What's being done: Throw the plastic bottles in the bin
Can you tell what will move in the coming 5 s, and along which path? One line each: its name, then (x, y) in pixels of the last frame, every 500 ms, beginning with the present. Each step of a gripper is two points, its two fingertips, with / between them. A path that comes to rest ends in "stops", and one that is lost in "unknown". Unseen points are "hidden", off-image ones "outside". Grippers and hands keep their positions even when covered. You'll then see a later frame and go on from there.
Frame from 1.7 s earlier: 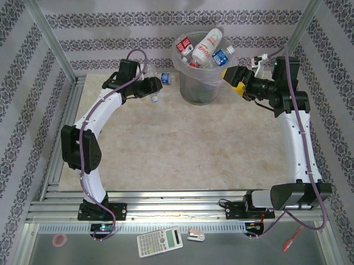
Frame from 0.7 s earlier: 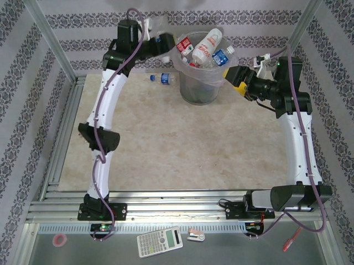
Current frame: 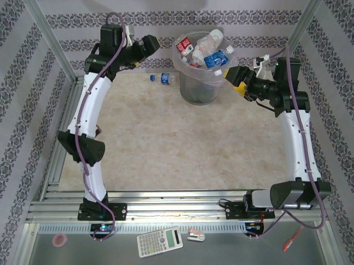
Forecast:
clear bottle with white cap and blue label: (209, 55) (203, 56) (198, 57) stops
clear bottle with blue cap: (165, 79) (165, 79) (165, 79) (165, 79) (165, 79) (164, 79) (164, 78) (162, 75) (161, 73) (158, 74) (155, 76)
robot's left gripper: (143, 57)/(158, 46) (146, 87)/(160, 76) (145, 90)/(159, 79) (148, 90)/(161, 78) (150, 84)/(163, 73) (156, 87)/(166, 75) (163, 75)/(165, 70) (164, 71)/(165, 68) (163, 73)/(164, 71) (140, 71)/(142, 68) (141, 71)/(154, 62)
robot's right gripper: (224, 75)/(233, 86) (216, 78)/(226, 89) (217, 74)/(228, 85) (218, 79)/(229, 89) (219, 84)/(230, 94) (218, 88)/(229, 98) (216, 89)/(226, 99) (216, 89)/(226, 100) (216, 90)/(227, 100) (216, 93)/(226, 104) (205, 99)/(216, 108)

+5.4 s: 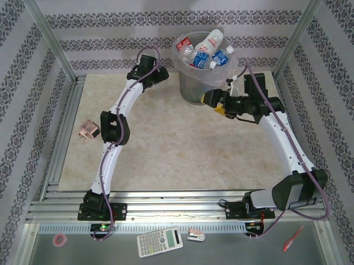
clear bottle with white cap and blue label: (196, 57) (196, 57) (196, 57) (196, 57) (198, 57) (202, 57) stops
clear bottle with blue cap: (155, 76) (155, 76) (155, 76) (155, 76) (155, 76) (155, 76) (154, 77) (150, 78) (146, 79) stops
mesh bin with plastic liner: (203, 67) (203, 67) (203, 67) (203, 67) (205, 67) (208, 67) stops
robot's left gripper: (148, 82)/(163, 75) (138, 88)/(153, 80) (118, 96)/(132, 86) (123, 101)/(136, 90) (123, 98)/(135, 87) (125, 105)/(137, 94) (122, 103)/(133, 91) (121, 96)/(132, 83) (115, 93)/(127, 80) (124, 80)/(140, 74) (131, 84)/(148, 84)
robot's right gripper: (202, 101)/(214, 109) (166, 111)/(180, 112) (143, 97)/(157, 98) (143, 87)/(156, 88) (159, 77)/(171, 81) (160, 77)/(169, 83) (163, 73)/(169, 80) (156, 76)/(161, 82) (132, 89)/(137, 94) (141, 74)/(152, 80) (155, 94)/(167, 99)

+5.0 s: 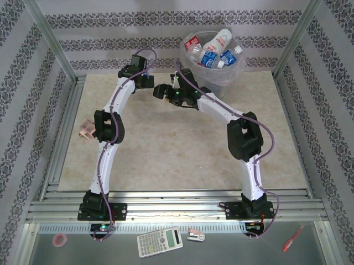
clear bottle with blue cap: (145, 79) (146, 79) hidden hidden (145, 86) (151, 94) (159, 100) (164, 101) (184, 98) (231, 87) (233, 64)
robot's left gripper: (131, 84)/(149, 84) (135, 88)/(151, 88) (137, 86)/(152, 86) (140, 86)/(150, 85) (137, 92)/(147, 92) (142, 103)/(151, 104) (152, 110)/(161, 111) (157, 111)/(165, 112) (160, 102)/(172, 105) (155, 92)/(166, 93) (153, 90)/(164, 89)
robot's right gripper: (155, 93)/(167, 99) (163, 88)/(174, 94) (166, 89)/(176, 95) (169, 90)/(179, 96) (173, 90)/(184, 97) (163, 92)/(174, 100) (158, 92)/(169, 100) (157, 97)/(163, 102) (171, 92)/(177, 99) (238, 84)/(245, 93) (250, 40)/(257, 50)

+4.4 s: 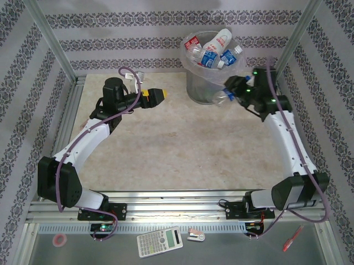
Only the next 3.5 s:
clear bottle with blue cap: (230, 91) (232, 69) (235, 46) (233, 45) (230, 49) stops
robot's left gripper: (155, 93)/(166, 93) (153, 90)/(165, 90) (149, 90)/(161, 88) (150, 92)/(162, 88) (147, 93)/(159, 89) (107, 103)/(125, 98) (95, 130)/(114, 126) (106, 123)/(124, 124)
robot's right gripper: (226, 84)/(232, 92) (250, 60)/(257, 69) (234, 30)/(240, 46) (238, 29)/(247, 44) (233, 47)/(245, 61) (237, 109)/(255, 116) (237, 126)/(256, 129) (229, 127)/(248, 128)

